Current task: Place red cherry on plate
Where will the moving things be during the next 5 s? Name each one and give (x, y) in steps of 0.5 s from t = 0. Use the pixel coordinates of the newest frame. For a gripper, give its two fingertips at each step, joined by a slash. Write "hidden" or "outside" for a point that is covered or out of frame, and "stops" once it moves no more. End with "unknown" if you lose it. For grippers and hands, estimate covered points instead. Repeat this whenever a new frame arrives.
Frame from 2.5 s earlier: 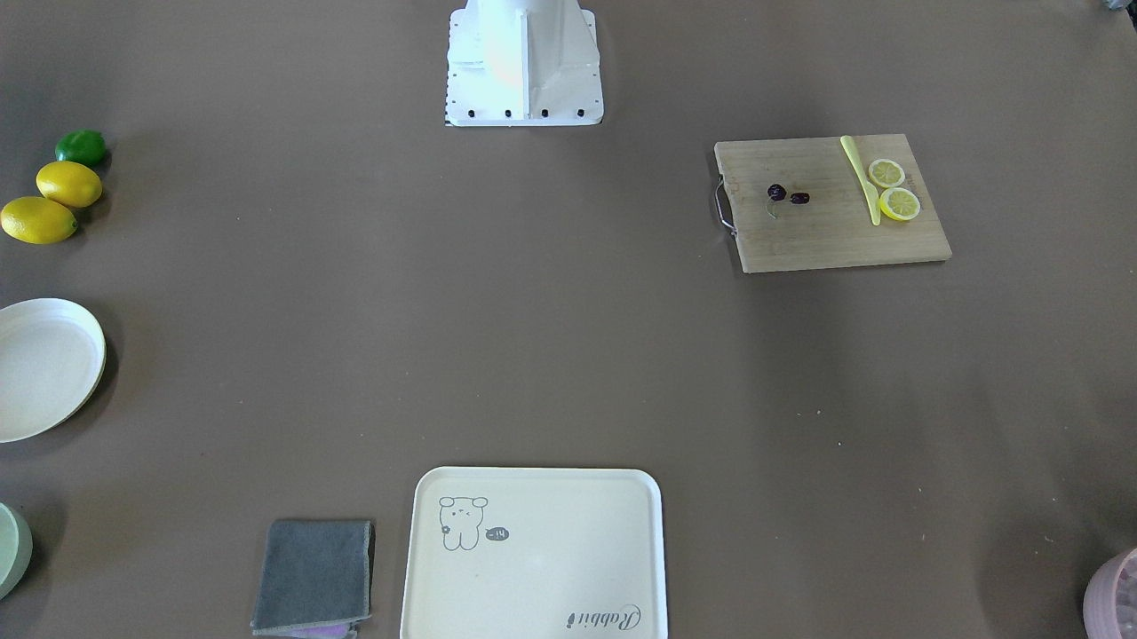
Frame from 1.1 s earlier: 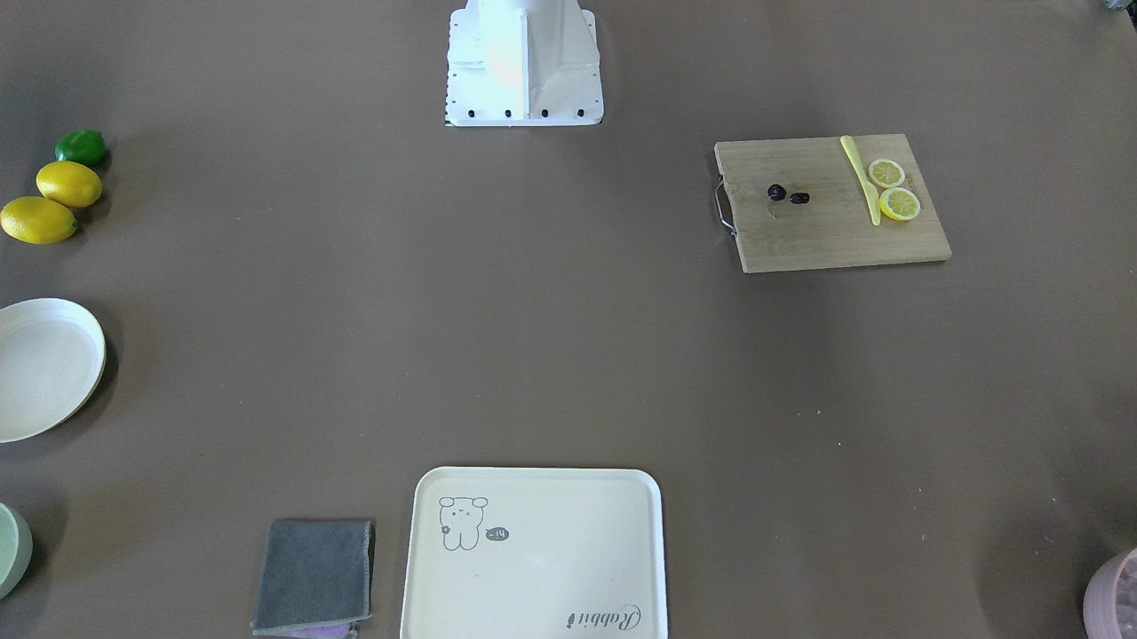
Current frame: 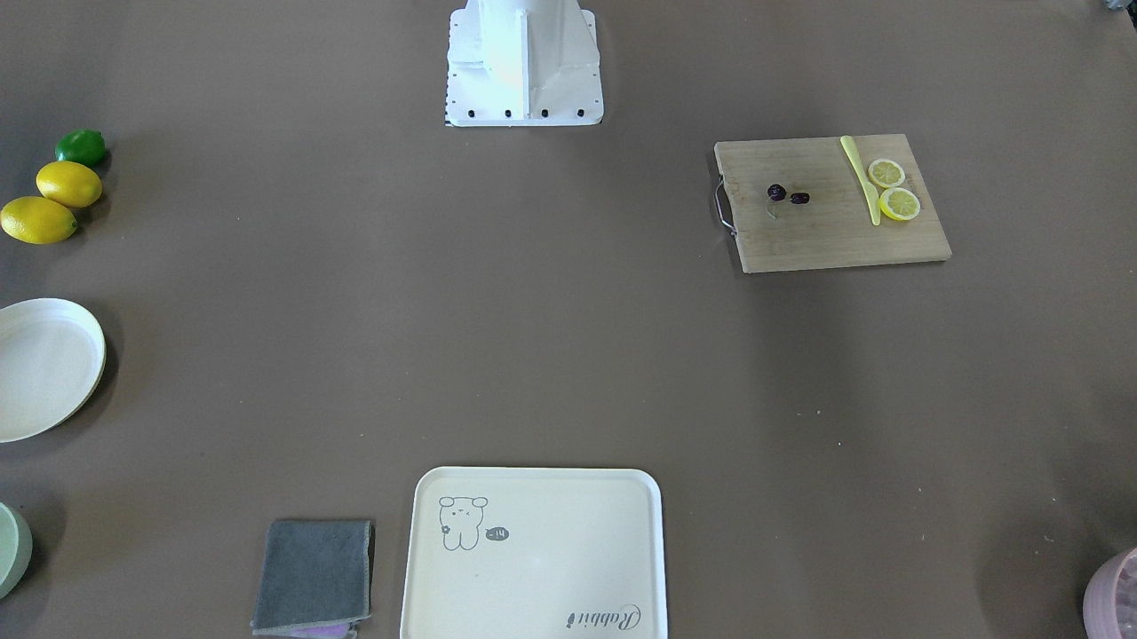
round white plate: (20, 369) (20, 369) (20, 369) (31, 368) (54, 365) (162, 358) (323, 348) (466, 336) (506, 316) (545, 296) (558, 289)
robot's left gripper: outside outside outside outside outside outside outside outside outside outside (1092, 200)/(1038, 176)
robot's right gripper: outside outside outside (3, 336)/outside (2, 341)/outside (62, 350)/(59, 350) (262, 360)/(260, 360) (426, 304)/(424, 303) (499, 260)/(495, 259) (503, 267)/(458, 264) (366, 302)/(300, 301)

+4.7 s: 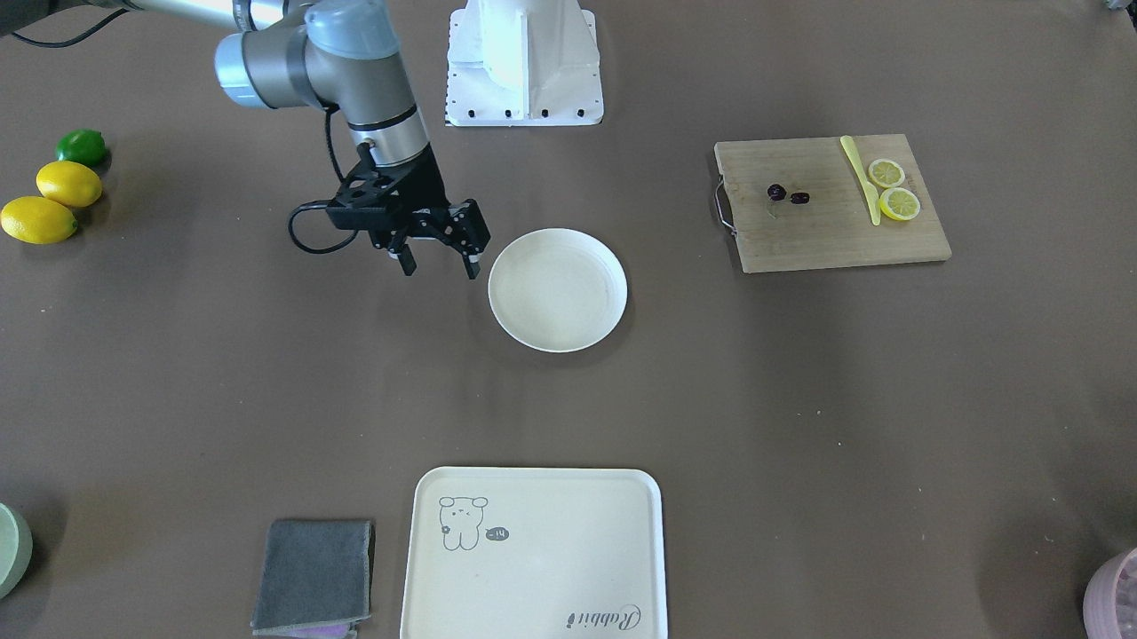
pair of dark red cherries: (787, 197) (787, 197) (787, 197) (787, 197) (787, 197) (787, 197) (787, 197) (770, 201) (747, 207) (709, 220) (627, 256)
robot's left gripper: outside (1034, 184)/(982, 161) (894, 183)/(842, 167) (837, 190)/(786, 180) (827, 197)/(778, 189) (817, 199)/(769, 191) (812, 202)/(771, 195) (795, 201)/(781, 198) (773, 194)/(768, 193) (693, 205)/(688, 203) (587, 234)/(582, 232)
robot's right gripper: (479, 274)/(425, 271) (295, 313)/(224, 313) (50, 311)/outside outside outside outside outside outside outside outside outside

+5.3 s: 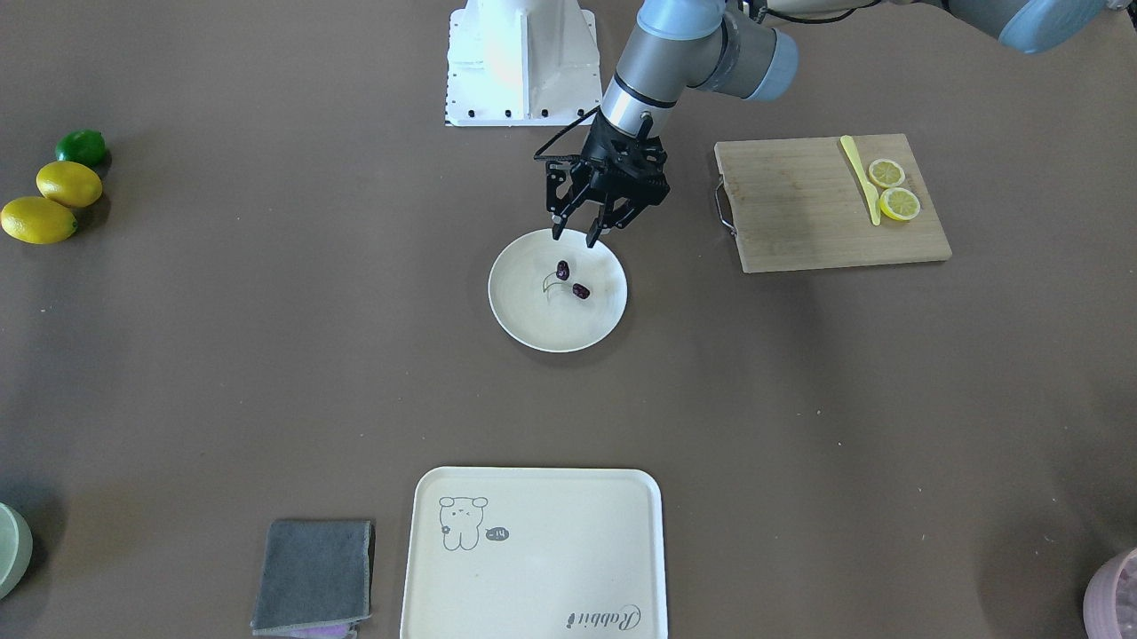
robot's left gripper: (588, 242)/(565, 237) (627, 244)/(566, 231) (811, 247)/(734, 246) outside/(1085, 225) outside outside outside outside outside stops

